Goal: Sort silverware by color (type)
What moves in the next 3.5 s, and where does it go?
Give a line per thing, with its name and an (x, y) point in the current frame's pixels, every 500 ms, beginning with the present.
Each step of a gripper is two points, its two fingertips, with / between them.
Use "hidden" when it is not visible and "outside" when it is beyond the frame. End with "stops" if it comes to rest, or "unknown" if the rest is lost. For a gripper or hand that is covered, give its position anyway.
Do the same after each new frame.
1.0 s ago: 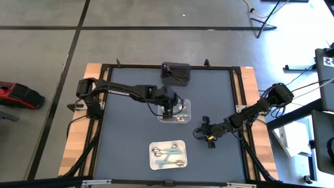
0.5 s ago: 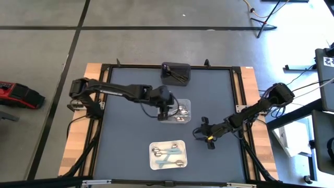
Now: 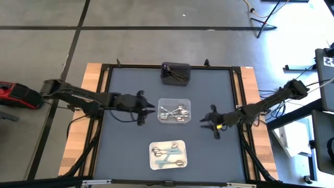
robot's left gripper: (156, 108)/(156, 111) (142, 105)/(142, 107) (134, 104)/(134, 105) stops
robot's right gripper: (200, 128)/(199, 124) (206, 111)/(206, 111) (210, 108)/(210, 108) (210, 109)/(210, 109) stops

